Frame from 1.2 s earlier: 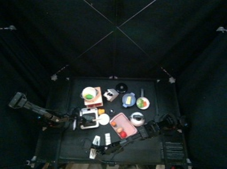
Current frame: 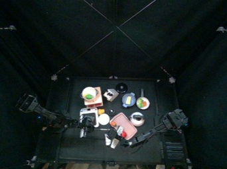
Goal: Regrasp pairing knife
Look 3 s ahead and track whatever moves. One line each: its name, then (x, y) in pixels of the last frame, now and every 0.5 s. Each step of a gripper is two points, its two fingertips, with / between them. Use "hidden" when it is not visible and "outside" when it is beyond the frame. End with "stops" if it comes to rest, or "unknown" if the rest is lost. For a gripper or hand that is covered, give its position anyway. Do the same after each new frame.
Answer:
paring knife: (101, 129) (102, 131) (103, 132) (103, 134) (104, 134) stops
left gripper: (98, 130)/(98, 128) (98, 132)/(98, 130) (99, 133)/(99, 132) (100, 135)/(100, 133) stops
right gripper: (109, 130)/(106, 138) (113, 130)/(110, 137) (116, 129)/(113, 137) (117, 129)/(115, 137) (115, 130)/(113, 138) (113, 131)/(111, 138) (112, 132)/(111, 139)

